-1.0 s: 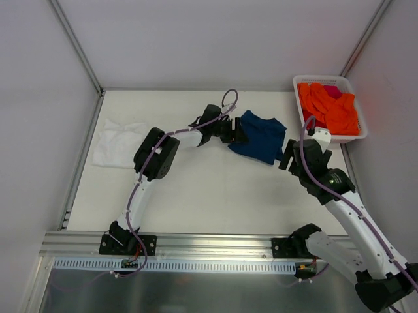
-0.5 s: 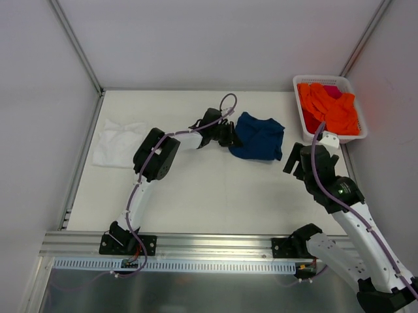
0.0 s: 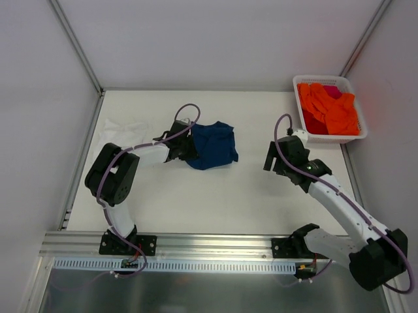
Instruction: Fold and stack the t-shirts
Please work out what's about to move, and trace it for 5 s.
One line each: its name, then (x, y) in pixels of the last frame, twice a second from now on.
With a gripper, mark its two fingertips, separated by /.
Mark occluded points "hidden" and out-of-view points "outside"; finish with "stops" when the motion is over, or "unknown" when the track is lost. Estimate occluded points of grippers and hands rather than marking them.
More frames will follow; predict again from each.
folded blue t-shirt: (212, 146) (191, 146) (169, 145) (155, 147) (145, 140) (136, 133) (127, 131) (119, 140) (114, 147) (110, 149) (106, 149)
robot's left gripper: (197, 156)/(198, 156) (178, 156)/(179, 156) (152, 148)/(153, 148) (137, 144)/(138, 144) (129, 136)/(130, 135) (119, 121)/(120, 121) (110, 127)/(111, 126) (97, 141)/(97, 140) (81, 162)/(101, 151) (74, 131)/(97, 116) (141, 147)/(166, 141)
robot's right gripper: (268, 163)/(289, 168) (243, 161)/(261, 165) (238, 159)/(256, 162) (238, 161)/(256, 164) (238, 163)/(256, 165) (238, 166)/(256, 168) (239, 169)/(257, 171) (239, 168)/(257, 170) (240, 168)/(259, 170) (248, 168)/(268, 170) (261, 172)/(285, 175)

